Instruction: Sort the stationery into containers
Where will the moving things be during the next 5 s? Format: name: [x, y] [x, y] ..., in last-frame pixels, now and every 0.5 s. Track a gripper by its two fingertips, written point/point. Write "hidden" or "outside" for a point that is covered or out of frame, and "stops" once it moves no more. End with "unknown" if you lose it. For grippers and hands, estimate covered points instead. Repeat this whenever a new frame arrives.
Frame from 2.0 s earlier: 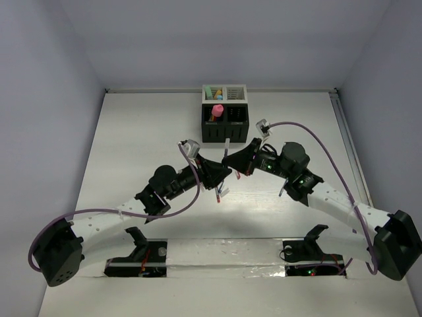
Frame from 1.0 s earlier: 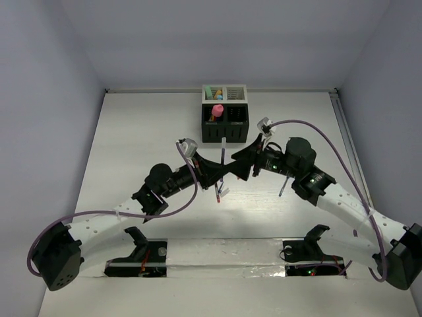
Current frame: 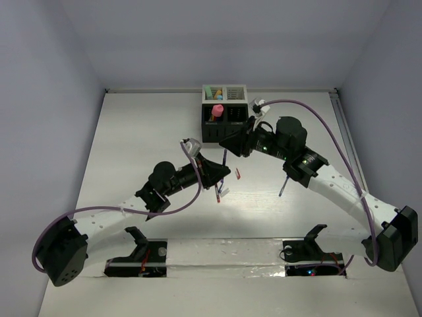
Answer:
purple pen with clear cap: [224, 160] [224, 161] [224, 162] [224, 162] [223, 164] [221, 168] [219, 170] [218, 171] [217, 171] [210, 151] [206, 138]
robot's left gripper: [228, 169]/[228, 169] [228, 169]/[228, 170] [227, 171]/[227, 171] [226, 171]/[227, 171] [226, 172]/[226, 172] [223, 178]/[223, 179] [222, 181]/[222, 181] [219, 182]/[220, 182] [217, 179]/[217, 179] [216, 165]/[217, 165] [209, 137]/[210, 137]
robot's right gripper: [219, 142]/[222, 138] [219, 144]/[221, 142] [218, 147]/[220, 145] [218, 148]/[220, 147] [219, 149]/[220, 148] [216, 158]/[218, 156] [214, 162]/[215, 160] [210, 164]/[212, 163] [210, 174]/[211, 173] [210, 163]/[215, 161] [223, 188]/[233, 181]

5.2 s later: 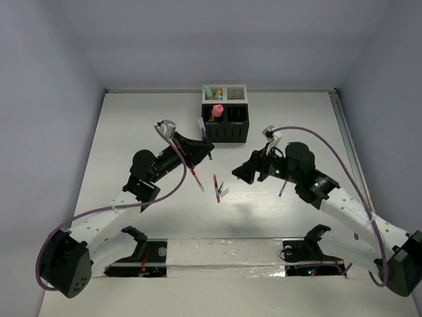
purple pen with clear cap: [206, 139] [220, 155] [225, 158] [227, 155] [232, 135] [238, 113] [237, 111] [234, 113] stops
robot's left gripper: [212, 144]/[212, 145] [225, 161]/[225, 162] [231, 167]/[231, 167] [231, 165]/[231, 166] [216, 156]/[224, 165] [206, 159]/[217, 169] stops
robot's right gripper: [231, 171]/[241, 164] [226, 159]/[231, 149] [222, 157]/[224, 151] [223, 153]/[223, 153] [226, 133]/[226, 133] [243, 91]/[244, 91] [237, 102]/[238, 102] [230, 109]/[242, 107] [239, 108]/[254, 106] [281, 153]/[295, 157] [290, 174]/[299, 177]

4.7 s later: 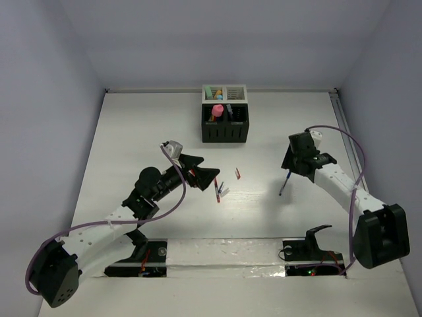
blue pen: [286, 182] [285, 180] [274, 178] [245, 172] [221, 168] [218, 166] [209, 158] [203, 157] [197, 155] stops
robot's left gripper: [203, 159]/[218, 169] [205, 160]/[219, 171] [210, 164]/[220, 173] [218, 172]/[227, 179] [221, 170]/[225, 173] [223, 171]/[224, 171] [209, 159]/[210, 159] [202, 157]/[202, 157] stops
robot's right gripper: [288, 164]/[302, 169] [286, 175]/[294, 179] [283, 171]/[283, 171] [230, 152]/[231, 152] [219, 158]/[219, 158] [220, 156]/[223, 155] [232, 156]/[234, 155] [220, 178]/[228, 176] [220, 186]/[226, 185] [220, 185]/[225, 184] [222, 179]/[224, 178]

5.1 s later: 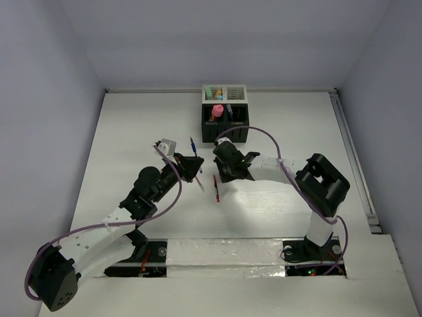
blue pen: [196, 155] [196, 155] [196, 155] [196, 155] [197, 155] [197, 155] [197, 155] [197, 155] [199, 156] [203, 159] [210, 163]
blue pen cap: hidden hidden hidden hidden [222, 170] [221, 166] [221, 164] [222, 165] [222, 165] hidden [220, 131]
robot's left gripper: [201, 158]/[201, 158] [201, 158]/[201, 158] [201, 158]/[201, 158] [201, 158]/[201, 158] [201, 159]/[202, 159] [201, 159]/[202, 159] [201, 159]/[202, 159] [201, 159]/[202, 159] [200, 158]/[201, 158] [203, 158]/[203, 158] [214, 167]/[214, 168]
robot's right gripper: [223, 176]/[224, 176] [220, 170]/[227, 166] [216, 175]/[216, 175] [220, 175]/[220, 175] [226, 170]/[226, 170] [225, 159]/[225, 159] [221, 159]/[229, 158] [218, 162]/[224, 161] [221, 162]/[222, 161] [229, 164]/[230, 164] [221, 130]/[222, 130]

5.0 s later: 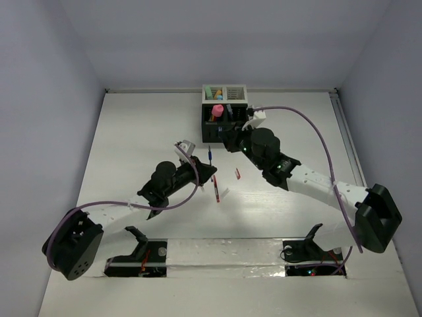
blue pen: [210, 163] [212, 165] [212, 164] [212, 165] [212, 164] [213, 165] [214, 166] [215, 165] [218, 164] [222, 161] [227, 158]
blue pen cap: [220, 131] [211, 134] [208, 141] [210, 139] [211, 140] [212, 142] [212, 143] [213, 146] [217, 145] [222, 143] [228, 140]
robot's left gripper: [214, 167]/[214, 168] [216, 169]/[216, 169] [215, 168]/[216, 168] [216, 169]/[216, 169] [215, 168]/[216, 169] [215, 170]/[216, 170] [217, 171]/[217, 172] [218, 170]/[218, 170] [220, 172]/[220, 173] [224, 176]/[224, 176] [221, 161]/[225, 163]
robot's right gripper: [221, 130]/[222, 130] [211, 133]/[212, 132] [209, 141]/[210, 140] [210, 138]/[211, 138] [212, 139]/[213, 138] [211, 143]/[212, 142] [211, 143]/[212, 143] [213, 146]/[214, 146] [215, 151]/[216, 151] [223, 157]/[223, 157] [228, 144]/[229, 144]

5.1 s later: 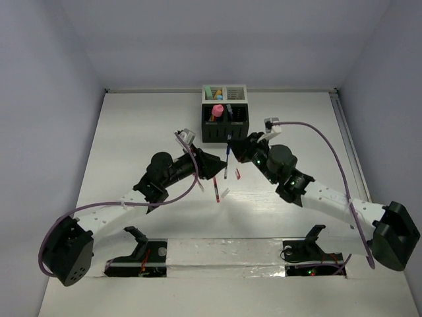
blue pen: [228, 158] [233, 138] [239, 118] [239, 112] [237, 113] [233, 115] [233, 116] [233, 116] [233, 116] [233, 116] hidden
blue pen cap: [229, 140] hidden hidden hidden hidden [230, 110] [230, 110] [230, 110] [230, 110] [230, 110] hidden
red pen with clear barrel: [196, 178] [196, 178] [196, 178] [196, 178] [196, 178] [196, 178] [196, 178] [196, 178] [196, 178] [195, 177] [204, 147]
robot's left gripper: [220, 159]/[225, 162] [206, 159]/[219, 167] [202, 157]/[216, 165] [202, 158]/[217, 165] [201, 158]/[216, 165] [191, 154]/[208, 159] [177, 153]/[195, 155] [171, 152]/[190, 152] [164, 154]/[181, 152] [160, 155]/[177, 152] [182, 156]/[192, 156]
robot's right gripper: [230, 138]/[231, 138] [240, 97]/[242, 97] [238, 88]/[239, 87] [238, 76]/[239, 76] [231, 96]/[240, 94] [237, 105]/[242, 105] [215, 177]/[224, 173] [213, 181]/[222, 178] [194, 172]/[202, 169] [192, 168]/[192, 168] [201, 138]/[201, 137]

